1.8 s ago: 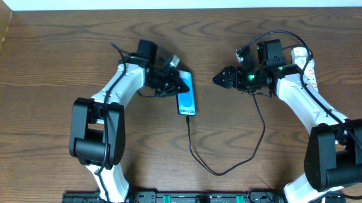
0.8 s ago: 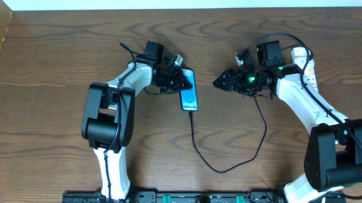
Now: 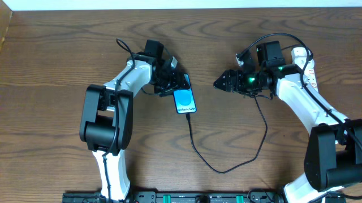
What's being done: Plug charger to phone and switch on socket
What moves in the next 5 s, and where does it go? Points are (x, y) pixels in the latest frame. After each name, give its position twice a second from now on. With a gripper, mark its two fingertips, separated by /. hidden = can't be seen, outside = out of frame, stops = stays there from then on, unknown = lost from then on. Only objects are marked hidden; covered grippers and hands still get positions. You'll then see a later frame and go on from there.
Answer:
robot's left gripper: (176, 93)/(188, 88) (161, 91)/(175, 87) (136, 66)/(153, 61) (127, 63)/(153, 56) stops
robot's right gripper: (215, 84)/(231, 88) (216, 85)/(232, 89) (244, 70)/(244, 70) (311, 71)/(311, 71) (339, 67)/(339, 67) (325, 70)/(325, 70) (315, 68)/(315, 68) stops

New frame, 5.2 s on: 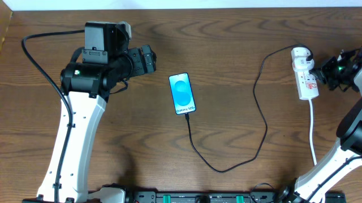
robot's right gripper: (311, 70)/(311, 70) (311, 70)/(311, 70) (361, 59)/(361, 59) (297, 59)/(297, 59) (238, 77)/(269, 70) (241, 73)/(272, 67) (250, 48)/(283, 43) (276, 76)/(311, 75) (272, 110)/(304, 109) (270, 113)/(301, 112) (270, 113)/(301, 112)

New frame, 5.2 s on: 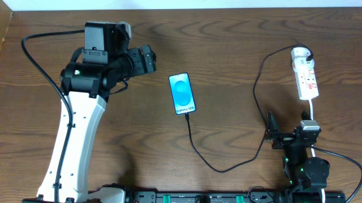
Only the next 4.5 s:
robot's left gripper: (127, 63)/(153, 56) (125, 64)/(152, 57) (103, 86)/(133, 81) (100, 102)/(129, 99) (99, 111)/(128, 108) (103, 115)/(131, 113) stops

